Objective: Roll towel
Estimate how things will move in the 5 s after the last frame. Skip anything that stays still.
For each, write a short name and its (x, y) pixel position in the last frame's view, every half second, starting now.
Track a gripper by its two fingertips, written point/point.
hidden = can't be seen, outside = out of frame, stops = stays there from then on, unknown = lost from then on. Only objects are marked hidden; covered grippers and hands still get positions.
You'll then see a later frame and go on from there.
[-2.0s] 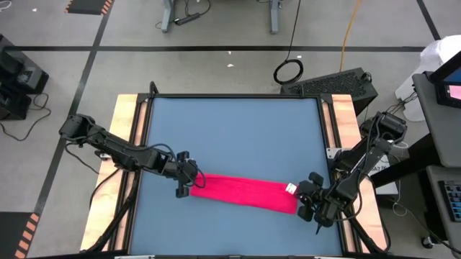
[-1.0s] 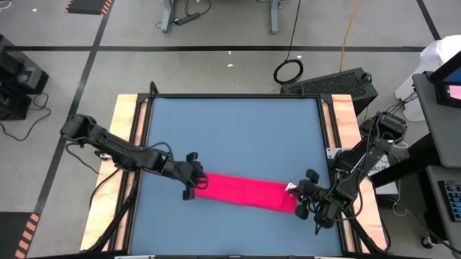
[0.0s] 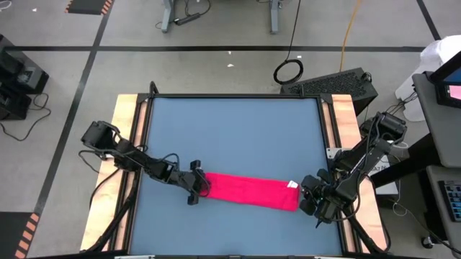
pink folded towel: (246, 191) (244, 191) (242, 188) (239, 185) (238, 184) (235, 183) (230, 182) (229, 181) (230, 180) (231, 179) (233, 177)
robot's left gripper: (208, 184)/(208, 187) (210, 175)/(210, 180) (205, 184)/(205, 187) (203, 167)/(203, 171) (205, 168)/(205, 171) (198, 166)/(199, 170) (196, 144)/(197, 147) (200, 156)/(201, 160) (203, 146)/(204, 150) (206, 133)/(207, 137) (208, 152)/(209, 156)
robot's right gripper: (302, 192)/(304, 188) (285, 194)/(286, 190) (276, 193)/(276, 193) (276, 197)/(276, 197) (268, 192)/(268, 191) (259, 200)/(260, 199) (251, 202)/(251, 201) (247, 191)/(247, 191) (241, 190)/(241, 190) (236, 184)/(237, 183) (233, 174)/(233, 174)

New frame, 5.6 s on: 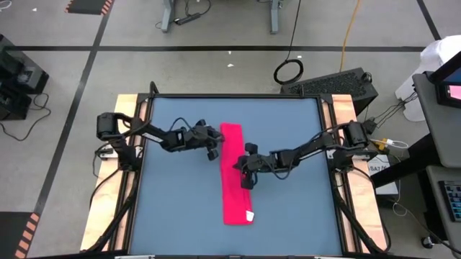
pink folded towel: (235, 175) (235, 174) (236, 175) (237, 176) (237, 176) (237, 176) (237, 176) (237, 174) (239, 165) stops
robot's left gripper: (221, 136)/(222, 139) (207, 144)/(209, 147) (209, 152)/(211, 155) (210, 153)/(211, 156) (219, 169)/(220, 172) (225, 184)/(225, 188) (228, 173)/(228, 174) (229, 165)/(229, 166) (229, 151)/(229, 152) (234, 153)/(234, 153) (239, 191)/(238, 196)
robot's right gripper: (233, 167)/(233, 166) (242, 153)/(242, 153) (245, 155)/(245, 155) (241, 155)/(241, 155) (244, 178)/(244, 178) (252, 194)/(252, 194) (248, 181)/(248, 181) (244, 167)/(244, 167) (245, 149)/(245, 149) (245, 157)/(245, 157) (253, 187)/(253, 187)

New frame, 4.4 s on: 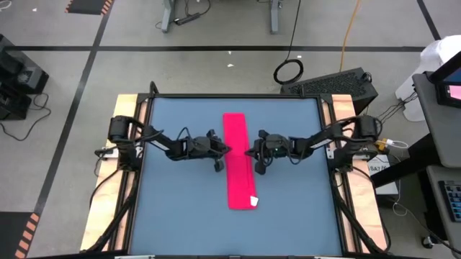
robot's left gripper: (232, 149)/(232, 150) (238, 184)/(238, 186) (234, 206)/(233, 215) (229, 212)/(226, 221) (229, 202)/(225, 213) (232, 202)/(226, 212) (235, 204)/(229, 211) (236, 200)/(232, 208) (233, 205)/(233, 205) (239, 196)/(238, 196) (238, 193)/(238, 193)
robot's right gripper: (244, 154)/(244, 153) (252, 183)/(252, 183) (257, 195)/(257, 194) (260, 202)/(260, 202) (259, 199)/(259, 199) (260, 200)/(260, 200) (260, 200)/(260, 200) (260, 200)/(260, 200) (260, 200)/(260, 200) (262, 200)/(262, 195) (256, 204)/(255, 194)

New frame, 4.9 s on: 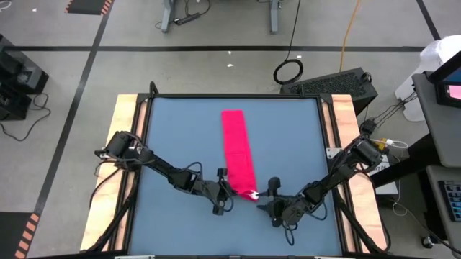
robot's left gripper: (238, 193)/(238, 193) (238, 193)/(238, 194) (237, 193)/(237, 193) (235, 201)/(235, 202) (230, 199)/(230, 200) (232, 204)/(232, 204) (232, 196)/(232, 197) (232, 196)/(232, 197) (233, 191)/(233, 196) stops
robot's right gripper: (257, 204)/(256, 194) (256, 200)/(255, 191) (255, 197)/(255, 195) (255, 203)/(255, 203) (252, 198)/(252, 198) (251, 201)/(250, 198) (251, 201)/(250, 195) (251, 196)/(251, 196) (248, 189)/(248, 189) (249, 194)/(249, 191) (257, 200)/(255, 192)

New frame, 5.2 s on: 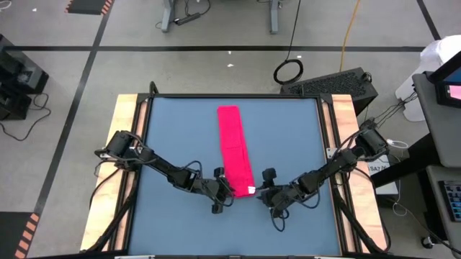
robot's left gripper: (235, 191)/(235, 195) (235, 190)/(235, 195) (240, 195)/(240, 200) (235, 187)/(236, 198) (234, 186)/(236, 201) (237, 187)/(238, 193) (240, 195)/(240, 196) (241, 202)/(241, 202) (242, 201)/(241, 202) (241, 202)/(241, 203) (237, 203)/(236, 211)
robot's right gripper: (256, 196)/(255, 189) (253, 192)/(253, 190) (251, 193)/(251, 192) (249, 190)/(249, 190) (246, 187)/(246, 187) (246, 186)/(246, 186) (253, 200)/(252, 191) (249, 204)/(247, 195) (247, 202)/(246, 195) (247, 201)/(246, 200) (246, 199)/(246, 198)

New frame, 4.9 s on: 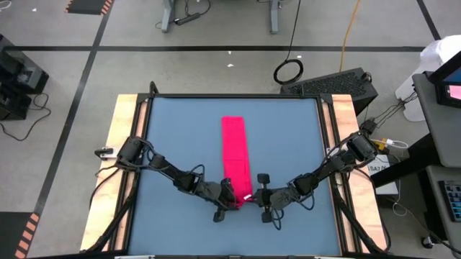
pink folded towel: (236, 162) (235, 160) (235, 160) (235, 160) (232, 169) (230, 172) stops
robot's left gripper: (239, 205)/(238, 210) (227, 205)/(226, 216) (226, 201)/(226, 212) (230, 202)/(230, 205) (230, 215)/(230, 216) (229, 212)/(229, 212) (228, 213)/(228, 213) (228, 214)/(228, 214) (229, 213)/(229, 213) (230, 207)/(231, 211) (222, 197)/(223, 208)
robot's right gripper: (246, 199)/(246, 199) (246, 198)/(246, 198) (245, 197)/(245, 197) (244, 197)/(244, 197) (245, 209)/(245, 209) (251, 212)/(250, 202) (251, 223)/(248, 211) (242, 216)/(241, 205) (241, 213)/(241, 202) (243, 210)/(243, 206) (244, 211)/(244, 208)

